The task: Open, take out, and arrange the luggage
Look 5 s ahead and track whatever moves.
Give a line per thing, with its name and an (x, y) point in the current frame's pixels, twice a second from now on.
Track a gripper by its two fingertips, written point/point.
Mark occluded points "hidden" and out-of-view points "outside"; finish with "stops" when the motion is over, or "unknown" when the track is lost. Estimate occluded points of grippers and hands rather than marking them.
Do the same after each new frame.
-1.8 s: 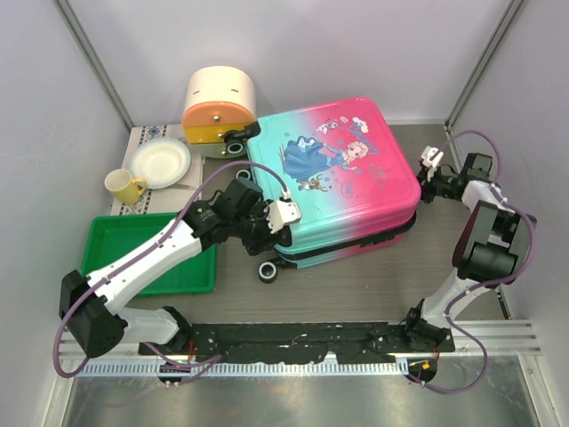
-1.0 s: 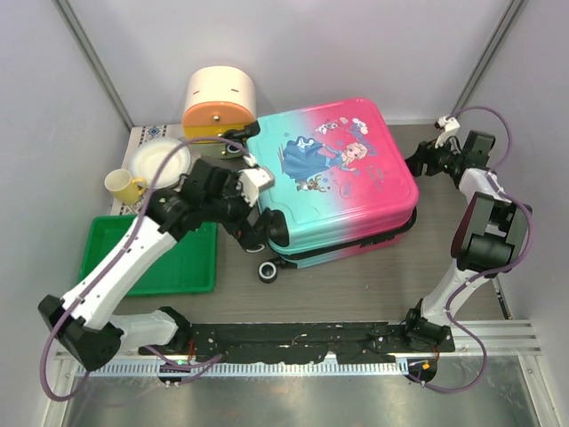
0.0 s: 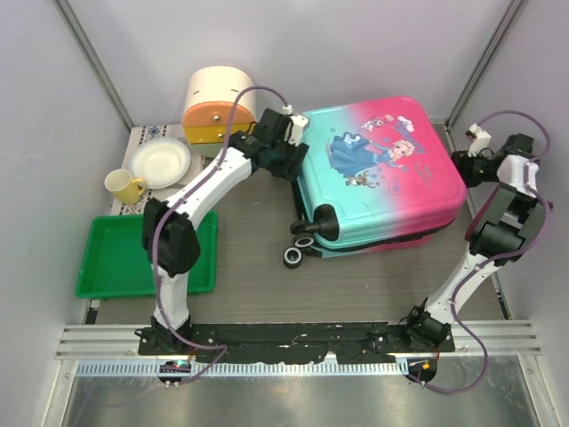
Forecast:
pink and teal suitcase: (377, 178) (354, 187) (335, 191) stops
robot's left gripper: (282, 168)/(298, 176) (255, 144)/(281, 155) (238, 179)/(261, 192) (248, 182)/(268, 194) (251, 181)/(271, 193) (253, 184)/(272, 196) (251, 182)/(271, 194) (243, 185)/(265, 195) (240, 187)/(262, 196) (239, 180)/(257, 184) (225, 166)/(246, 173)
robot's right gripper: (435, 182)/(447, 181) (430, 225)/(440, 218) (395, 243)/(402, 230) (416, 236)/(424, 222) (395, 240)/(404, 225) (395, 234)/(398, 227) (402, 234)/(402, 233) (421, 226)/(422, 225) (429, 212)/(430, 211) (425, 204)/(426, 203) (417, 218)/(418, 217)

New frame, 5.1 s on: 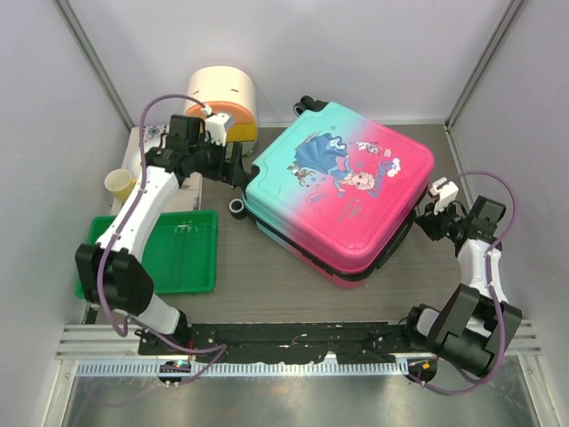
pink and teal suitcase: (337, 191) (347, 191) (356, 191) (360, 191) (362, 191) (361, 191) (358, 191) (356, 191) (354, 189) (353, 183) (344, 183)
robot's left gripper: (225, 170)/(247, 177) (261, 159)/(280, 166) (300, 136)/(310, 141) (264, 159)/(288, 166) (250, 169)/(276, 156) (259, 161)/(281, 142) (267, 159)/(281, 144) (255, 163)/(271, 152) (252, 160)/(269, 150) (255, 151)/(273, 144) (249, 143)/(269, 140)
robot's right gripper: (416, 219)/(418, 218) (414, 225)/(416, 224) (425, 237)/(427, 236) (440, 232)/(442, 232) (442, 230)/(443, 229) (441, 230)/(442, 229) (440, 230)/(442, 229) (445, 220)/(446, 219) (452, 194)/(453, 193) (448, 183)/(450, 183) (442, 192)/(444, 192)

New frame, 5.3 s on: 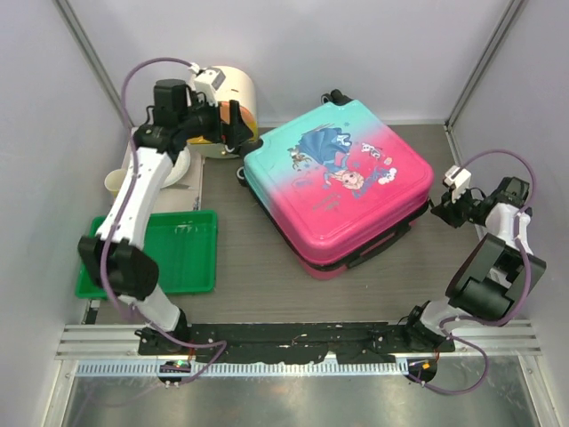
pink and teal suitcase: (337, 185) (324, 188) (319, 189) (319, 189) (319, 190) (317, 191) (319, 190) (320, 189) (328, 188) (358, 173) (363, 171)
robot's left gripper: (230, 126)/(254, 134) (305, 256)/(302, 284) (337, 269)/(337, 292) (340, 265)/(341, 283) (335, 274)/(336, 275) (327, 279)/(327, 280) (327, 274)/(325, 289) (286, 196)/(300, 222) (240, 206)/(258, 202) (292, 183)/(309, 179) (278, 202)/(292, 191)
robot's right gripper: (432, 210)/(433, 208) (408, 243)/(409, 241) (406, 248)/(407, 247) (407, 248)/(408, 247) (416, 245)/(417, 244) (410, 229)/(412, 228) (404, 217)/(410, 215) (429, 188)/(452, 180) (394, 207)/(414, 192) (409, 201)/(433, 187) (400, 220)/(423, 204)

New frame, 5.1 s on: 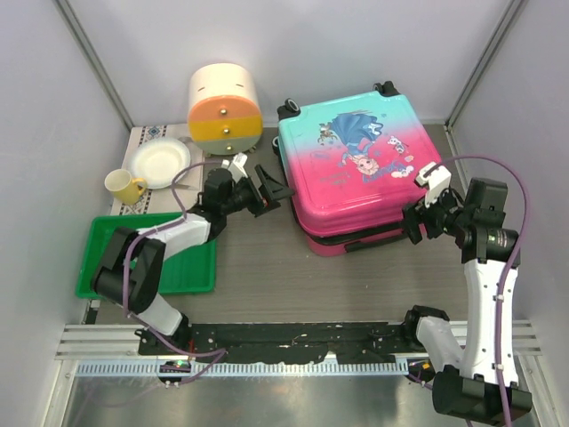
pink and teal suitcase: (363, 171) (367, 171) (370, 171) (375, 170) stops
robot's left gripper: (279, 203)/(292, 191) (291, 190)/(296, 175) (298, 187)/(301, 172) (318, 161)/(321, 150) (307, 161)/(313, 148) (260, 171)/(282, 183) (264, 191)/(290, 194) (276, 183)/(303, 176) (276, 190)/(303, 182) (277, 188)/(304, 180) (282, 194)/(307, 183)
robot's right gripper: (400, 223)/(422, 207) (393, 243)/(412, 225) (391, 249)/(408, 231) (391, 257)/(405, 238) (391, 245)/(404, 231) (389, 241)/(401, 230) stops

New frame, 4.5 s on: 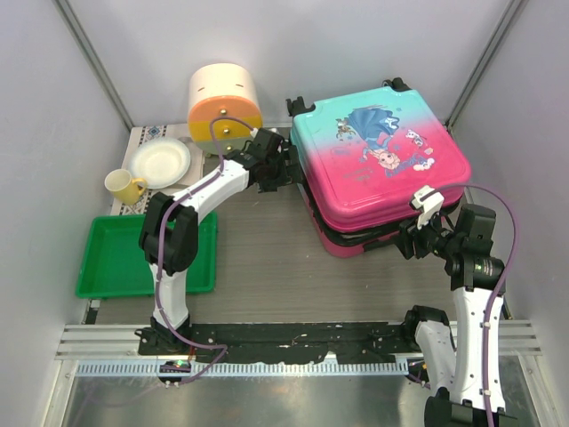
pink and teal suitcase: (378, 169) (378, 169) (379, 169) (382, 169) (386, 167) (393, 157) (408, 146) (423, 136) (427, 135) (432, 134) (433, 133)
green plastic tray: (148, 254) (148, 254) (148, 254) (148, 254) (148, 254) (148, 254) (148, 254) (148, 254) (148, 254) (148, 254) (163, 254)
robot's left gripper: (277, 188)/(304, 180) (282, 194)/(307, 183) (289, 197)/(311, 185) (295, 197)/(315, 184) (303, 184)/(324, 173) (321, 141)/(345, 134) (338, 139)/(363, 139) (296, 156)/(313, 176) (298, 178)/(300, 206) (255, 158)/(272, 181) (192, 218)/(213, 239)
robot's right gripper: (391, 237)/(404, 228) (391, 239)/(404, 229) (390, 240)/(403, 230) (389, 248)/(401, 236) (388, 249)/(400, 237) (390, 224)/(409, 209) (416, 163)/(443, 159) (464, 128)/(494, 130) (484, 124)/(522, 127) (476, 140)/(518, 139) (428, 176)/(466, 162)

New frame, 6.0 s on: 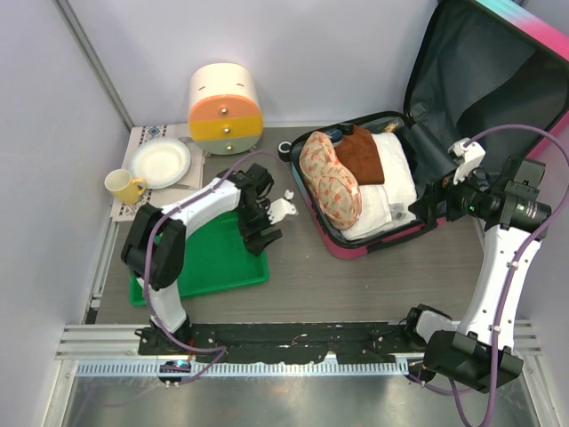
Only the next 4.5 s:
green plastic tray: (198, 254) (219, 251) (240, 247) stops
orange patterned fabric pouch: (330, 181) (330, 181) (330, 181) (330, 181) (330, 181) (306, 186) (268, 210) (251, 232) (244, 243) (244, 246)
robot's left gripper: (253, 235)/(259, 255) (292, 237)/(296, 258) (248, 188)/(262, 213) (228, 205)/(247, 220) (217, 199)/(238, 210) (201, 188)/(220, 185) (180, 183)/(196, 172) (179, 181)/(194, 170) (184, 188)/(198, 179) (191, 188)/(209, 184)
robot's right gripper: (410, 207)/(437, 194) (409, 210)/(435, 198) (369, 203)/(391, 188) (340, 186)/(360, 173) (341, 183)/(345, 181) (333, 166)/(334, 165) (288, 197)/(288, 196) (261, 201)/(261, 201) (268, 259)/(264, 247) (258, 237)/(260, 204)

